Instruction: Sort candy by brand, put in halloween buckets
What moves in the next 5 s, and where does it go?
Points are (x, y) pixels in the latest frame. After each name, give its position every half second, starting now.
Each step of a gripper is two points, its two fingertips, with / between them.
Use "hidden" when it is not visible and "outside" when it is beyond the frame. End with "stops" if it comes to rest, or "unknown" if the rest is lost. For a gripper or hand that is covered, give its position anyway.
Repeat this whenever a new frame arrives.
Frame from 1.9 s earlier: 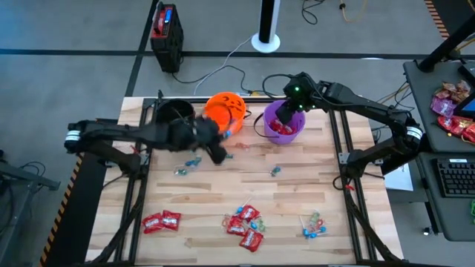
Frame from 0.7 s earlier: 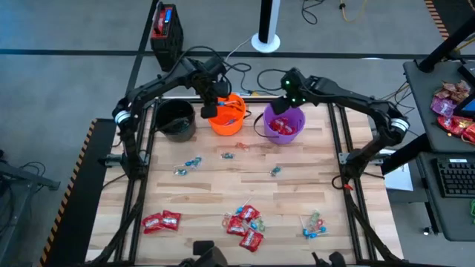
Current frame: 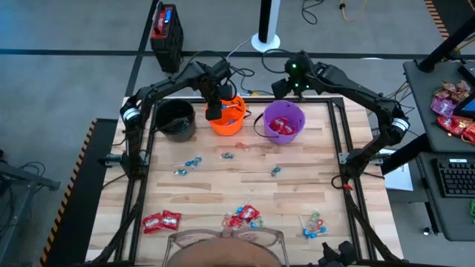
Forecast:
blue lollipop: (227, 106) (226, 105) (226, 116) (228, 118) hidden hidden (228, 118) stops
teal wrapped hard candy: (275, 171) (275, 171) (275, 171) (275, 171) (275, 171) (275, 171) (275, 171) hidden hidden hidden (263, 97)
robot's left gripper: (219, 108)/(219, 108) (218, 106)/(218, 106) (219, 107)/(219, 110) (231, 96)/(232, 100) (244, 121)/(244, 126) (231, 126)/(231, 132) (211, 141)/(211, 145) (200, 133)/(200, 137) (202, 136)/(203, 140) (205, 124)/(206, 128) (205, 92)/(207, 96)
robot's right gripper: (280, 86)/(287, 83) (281, 87)/(288, 84) (281, 88)/(287, 85) (285, 107)/(290, 105) (285, 155)/(290, 151) (293, 171)/(300, 169) (280, 167)/(288, 166) (271, 174)/(281, 171) (272, 173)/(275, 172) (261, 149)/(262, 149) (265, 99)/(265, 98)

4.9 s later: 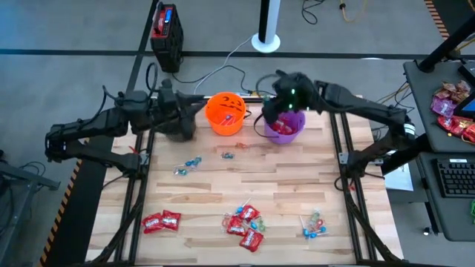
teal wrapped hard candy: (266, 99) (251, 91) (242, 89) (238, 90) (238, 90) (235, 86) (206, 79) hidden hidden hidden hidden
robot's left gripper: (204, 97)/(207, 101) (222, 99)/(225, 104) (228, 92)/(233, 100) (234, 90)/(238, 99) (236, 95)/(237, 95) (233, 91)/(233, 91) (205, 86)/(205, 86) (184, 104)/(184, 104) (170, 108)/(170, 108) stops
robot's right gripper: (264, 103)/(265, 103) (247, 93)/(247, 93) (241, 94)/(241, 93) (235, 96)/(235, 95) (235, 97)/(235, 96) (237, 97)/(238, 93) (244, 92)/(246, 90) (256, 79)/(260, 77) (251, 71)/(256, 69) (254, 62)/(258, 59) (257, 63)/(261, 60)

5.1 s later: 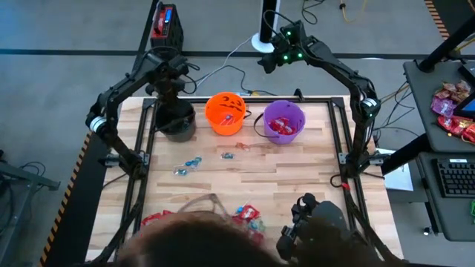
robot's left gripper: (171, 111)/(171, 111) (172, 111)/(172, 111) (172, 111)/(172, 111) (171, 110)/(174, 112) (174, 94)/(178, 96) (187, 75)/(190, 79) (192, 81)/(195, 85) (204, 104)/(205, 109) (215, 139)/(215, 144) (225, 154)/(225, 159) (229, 152)/(230, 157)
robot's right gripper: (257, 64)/(262, 60) (258, 63)/(262, 60) (259, 66)/(263, 62) (258, 64)/(263, 61) (259, 63)/(264, 59) (259, 86)/(263, 83) (275, 123)/(280, 119) (277, 143)/(280, 135) (271, 138)/(272, 129) (283, 129)/(287, 121) (276, 134)/(279, 126)

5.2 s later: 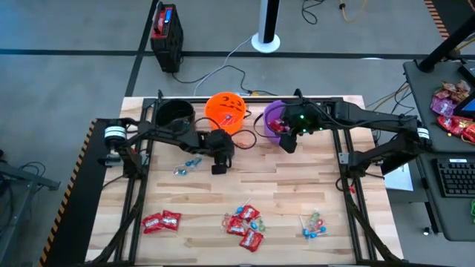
robot's left gripper: (228, 152)/(228, 157) (228, 160)/(228, 163) (230, 151)/(230, 152) (182, 99)/(182, 99) (175, 106)/(176, 106) (175, 104)/(177, 106) (209, 114)/(210, 116) (207, 150)/(208, 154) (205, 158)/(205, 161) (202, 154)/(202, 158) (201, 155)/(201, 159)
robot's right gripper: (275, 134)/(279, 126) (275, 134)/(279, 126) (275, 134)/(278, 126) (271, 131)/(274, 123) (271, 131)/(274, 123) (271, 135)/(274, 127) (271, 180)/(271, 172) (254, 214)/(255, 205) (250, 216)/(251, 209) (249, 203)/(249, 203) (257, 164)/(257, 164)

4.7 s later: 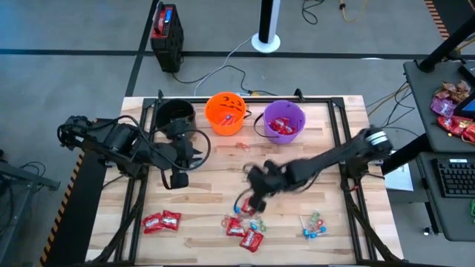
red Skittles packet: (249, 206) (251, 205) (251, 205) (250, 206) hidden (283, 123) (280, 124) stops
blue lollipop: (237, 206) (234, 205) (234, 205) (234, 205) (234, 205) (234, 205) (234, 205) (234, 205) (234, 205) (234, 204) (233, 185)
robot's left gripper: (201, 154)/(202, 158) (201, 155)/(201, 159) (201, 155)/(202, 158) (202, 155)/(202, 159) (204, 167)/(203, 169) (220, 183)/(220, 183) (215, 189)/(215, 189) (225, 195)/(224, 196) (232, 200)/(228, 205) (231, 203)/(231, 203) (232, 187)/(232, 187)
robot's right gripper: (252, 186)/(252, 186) (257, 174)/(257, 173) (249, 206)/(250, 199) (251, 206)/(252, 201) (258, 166)/(259, 164) (286, 110)/(288, 109) (283, 112)/(290, 109) (282, 121)/(290, 117) (279, 123)/(287, 120) stops

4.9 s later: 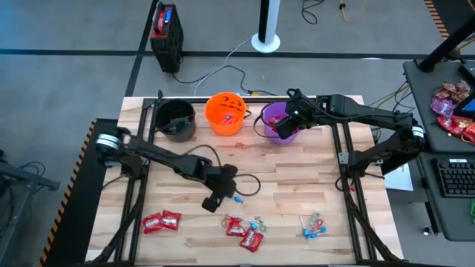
blue lollipop: (235, 197) (228, 135) (224, 97) hidden hidden (227, 118) stops
red wrapped hard candy: (242, 146) (242, 146) (242, 146) (242, 146) hidden hidden hidden hidden hidden hidden (243, 164)
robot's left gripper: (232, 196)/(232, 196) (226, 106)/(226, 106) (221, 103)/(221, 103) (220, 100)/(222, 102) (214, 108)/(215, 111) (183, 109)/(184, 112) (158, 99)/(159, 102) (157, 97)/(158, 101) (158, 98)/(158, 101) (159, 98)/(160, 101) (186, 129)/(185, 133)
robot's right gripper: (282, 125)/(289, 120) (282, 125)/(289, 120) (282, 125)/(289, 121) (282, 126)/(289, 121) (251, 153)/(254, 145) (239, 163)/(241, 154) (238, 150)/(242, 139) (240, 152)/(242, 142) (240, 157)/(243, 148) (240, 161)/(240, 160) (245, 162)/(245, 162)

